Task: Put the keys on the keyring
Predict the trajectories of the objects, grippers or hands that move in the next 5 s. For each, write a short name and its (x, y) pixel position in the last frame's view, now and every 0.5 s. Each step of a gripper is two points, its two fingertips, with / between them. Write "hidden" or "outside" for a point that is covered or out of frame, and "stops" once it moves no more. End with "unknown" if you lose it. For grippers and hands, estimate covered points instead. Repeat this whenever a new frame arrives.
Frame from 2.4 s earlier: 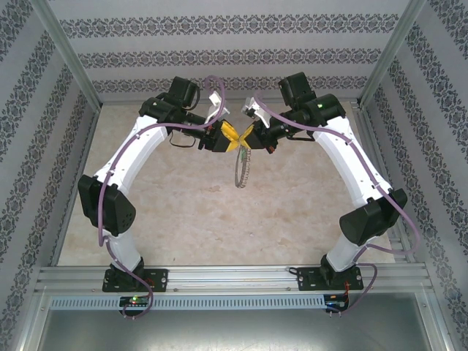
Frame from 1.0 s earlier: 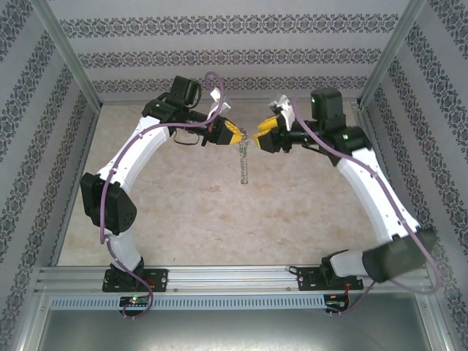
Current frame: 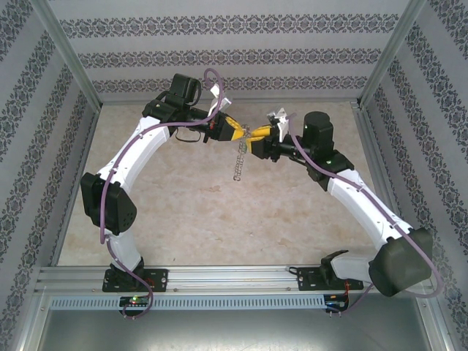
large metal keyring with small rings: (241, 153) (242, 154) (232, 149) (237, 151) (246, 154) (240, 153) (237, 153) (241, 153) (240, 154) (240, 148) (239, 149)
robot's left gripper: (242, 133)/(242, 133) (242, 133)/(242, 133) (242, 133)/(242, 133) (241, 132)/(241, 132) (243, 133)/(243, 133) (244, 132)/(244, 132) (244, 132)/(244, 132) (244, 132)/(244, 132) (244, 132)/(244, 132) (241, 127)/(242, 132) (235, 121)/(236, 129)
robot's right gripper: (246, 142)/(251, 135) (246, 140)/(247, 138) (243, 141)/(244, 140) (236, 147)/(240, 141) (258, 134)/(263, 128) (249, 136)/(254, 131) (246, 137)/(249, 133) (247, 132)/(250, 129) (246, 132)/(246, 132) (246, 128)/(247, 128) (248, 122)/(249, 122)

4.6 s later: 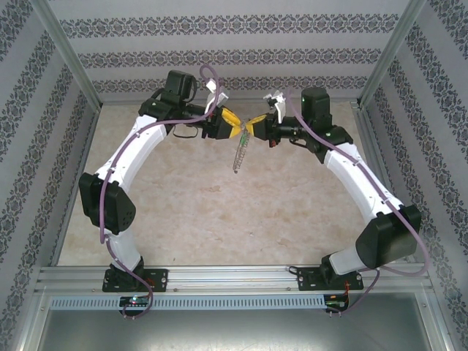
large metal keyring with small rings: (241, 147) (239, 149) (236, 151) (237, 153) (243, 156) (244, 154) (243, 150) (242, 149) (235, 152) (233, 153) (237, 154)
robot's left gripper: (239, 124)/(239, 130) (234, 122)/(235, 130) (235, 127)/(235, 134) (238, 129)/(238, 136) (241, 134)/(241, 137) (243, 133)/(243, 133) stops
robot's right gripper: (248, 126)/(248, 126) (247, 125)/(247, 125) (246, 134)/(246, 133) (244, 135)/(244, 134) (243, 134)/(244, 133) (253, 133)/(258, 124) (257, 143)/(263, 137) (243, 146)/(248, 138) (237, 147)/(240, 144) (237, 148)/(238, 147) (246, 154)/(252, 146)

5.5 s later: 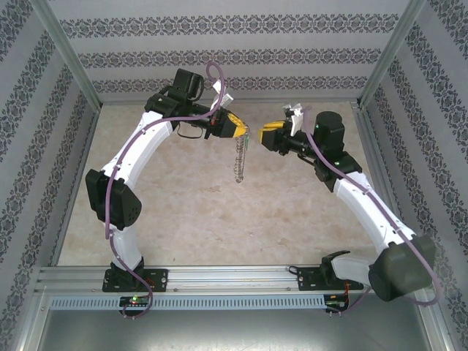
robot's left gripper: (245, 131)/(245, 131) (244, 131)/(244, 131) (245, 131)/(245, 131) (244, 131)/(244, 131) (245, 131)/(245, 131) (245, 131)/(245, 131) (244, 131)/(244, 131) (240, 124)/(239, 130) (234, 120)/(234, 128) (234, 125)/(233, 131) (240, 133)/(239, 138)
robot's right gripper: (258, 132)/(264, 128) (239, 145)/(244, 141) (257, 139)/(262, 135) (254, 132)/(260, 127) (249, 129)/(252, 124) (247, 131)/(249, 128) (248, 129)/(248, 128) (249, 125)/(249, 125) (239, 125)/(240, 125) (242, 135)/(242, 135) (242, 135)/(242, 134)

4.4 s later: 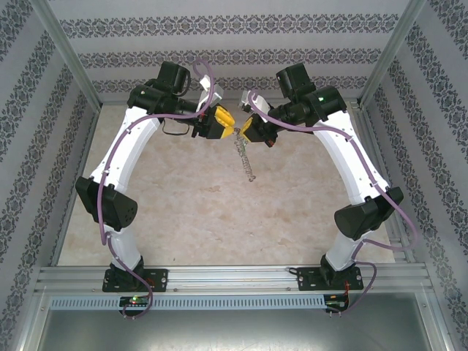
robot's left gripper: (233, 124)/(232, 131) (239, 131)/(239, 136) (240, 134)/(239, 138) (241, 135)/(240, 140) (241, 135)/(241, 135) (244, 133)/(244, 133) stops
robot's right gripper: (242, 135)/(242, 135) (242, 135)/(242, 135) (243, 134)/(243, 133) (243, 131)/(243, 131) (243, 131)/(243, 131) (257, 135)/(262, 127) (252, 138)/(258, 130) (250, 134)/(251, 133) (244, 139)/(245, 138) (264, 128)/(269, 120) (253, 126)/(255, 124)

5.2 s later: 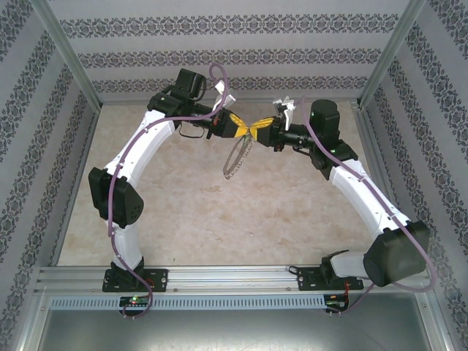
large metal keyring with small rings: (238, 152) (240, 154) (239, 151) (244, 144) (247, 146) (249, 153) (246, 152) (244, 154) (242, 150) (244, 148) (246, 149)
robot's left gripper: (246, 131)/(246, 131) (246, 130)/(246, 130) (245, 130)/(245, 130) (239, 122)/(239, 129) (235, 119)/(235, 126) (241, 127)/(240, 134) (245, 130)/(244, 137) (246, 131)/(245, 137) (246, 133)/(246, 133) (247, 131)/(247, 131) (248, 130)/(248, 130)
robot's right gripper: (250, 130)/(252, 127) (249, 132)/(250, 129) (247, 130)/(247, 130) (250, 122)/(251, 121) (247, 127)/(247, 127) (249, 132)/(249, 132) (249, 132)/(249, 132) (247, 132)/(247, 132) (248, 132)/(248, 131) (261, 128)/(266, 120) (259, 134)/(263, 130)

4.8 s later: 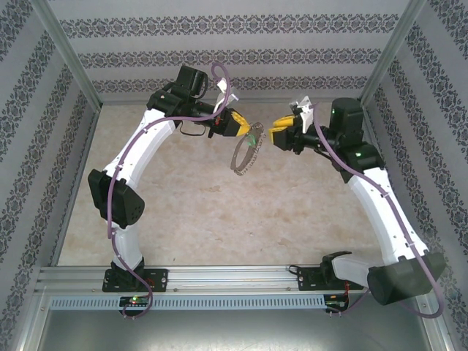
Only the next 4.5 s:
large metal keyring with small rings: (248, 148) (243, 149) (248, 152) (246, 151) (243, 149) (246, 153) (248, 152) (238, 151) (244, 153) (243, 152)
robot's left gripper: (248, 129)/(248, 129) (246, 129)/(246, 129) (248, 129)/(248, 129) (248, 130)/(248, 130) (248, 130)/(248, 130) (248, 130)/(248, 130) (241, 118)/(241, 125) (239, 119)/(240, 127) (239, 129)/(240, 136) (240, 125)/(240, 132)
robot's right gripper: (268, 132)/(273, 125) (246, 132)/(248, 129) (259, 128)/(263, 123) (254, 127)/(257, 122) (250, 128)/(252, 125) (249, 128)/(249, 127) (252, 124)/(252, 123) (247, 130)/(248, 130) stops

